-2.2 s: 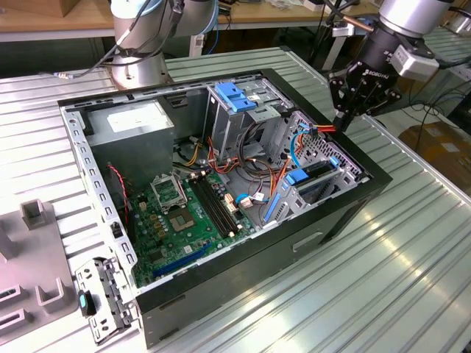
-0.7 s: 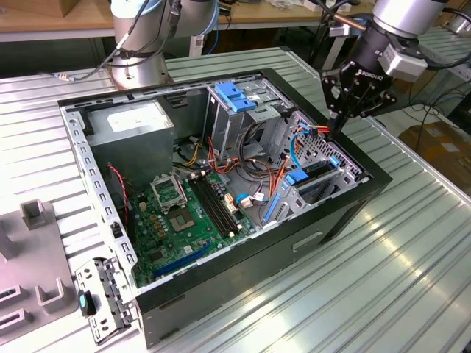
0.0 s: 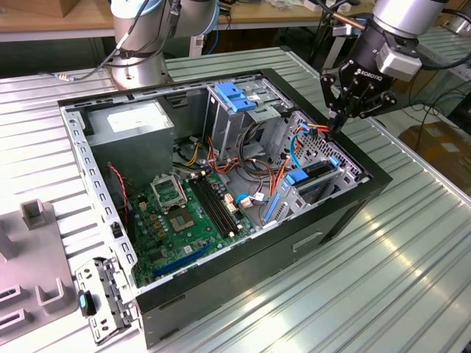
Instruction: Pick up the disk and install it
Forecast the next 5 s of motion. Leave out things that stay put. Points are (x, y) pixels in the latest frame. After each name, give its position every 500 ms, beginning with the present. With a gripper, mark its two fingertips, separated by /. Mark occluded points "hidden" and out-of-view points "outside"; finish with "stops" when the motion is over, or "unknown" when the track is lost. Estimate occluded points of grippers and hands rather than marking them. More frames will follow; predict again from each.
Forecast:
gripper: (332, 126)/(336, 127) (332, 126)/(336, 127) (332, 126)/(336, 127) (332, 126)/(336, 127) (329, 127)/(333, 128) (328, 127)/(332, 129) (327, 127)/(330, 129) (325, 128)/(328, 130) (322, 129)/(326, 131) stops

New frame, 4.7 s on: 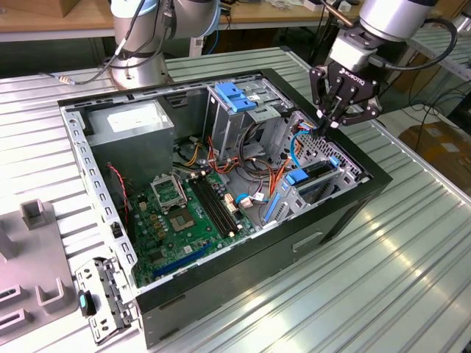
multicoloured SATA power cable: (308, 130) (308, 131) (308, 131) (308, 132) (308, 133) (308, 136) (308, 138) (308, 141) (308, 145) stops
gripper: (321, 129)/(324, 131) (321, 129)/(324, 132) (322, 132)/(325, 134) (322, 132)/(325, 135) (323, 134)/(326, 136) (325, 138)/(328, 140) (325, 139)/(328, 141) (324, 140)/(327, 142) (325, 148)/(328, 151) (324, 151)/(326, 154) (324, 153)/(327, 155)

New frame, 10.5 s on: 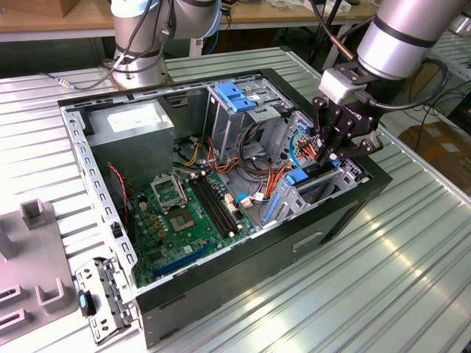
gripper: (322, 158)/(325, 161) (320, 154)/(328, 162) (322, 151)/(330, 160) (326, 155)/(327, 156) (326, 155)/(326, 155) (326, 155)/(327, 155) (326, 155)/(326, 155) (323, 156)/(323, 156) (317, 159)/(317, 159) (314, 159)/(315, 159) (319, 151)/(319, 151)

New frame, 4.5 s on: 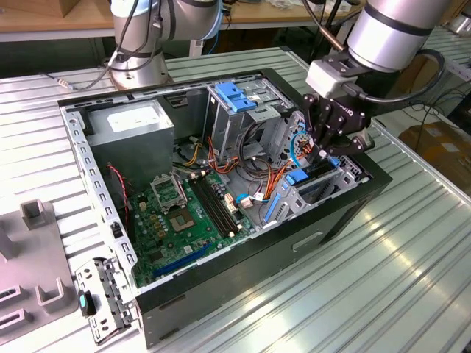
gripper: (314, 159)/(315, 159) (319, 151)/(319, 151) (322, 143)/(322, 143) (320, 138)/(321, 139) (316, 129)/(316, 129) (313, 124)/(313, 124) (311, 119)/(314, 122) (312, 120)/(318, 124) (311, 120)/(318, 125) (311, 121)/(318, 125) (308, 123)/(318, 129)

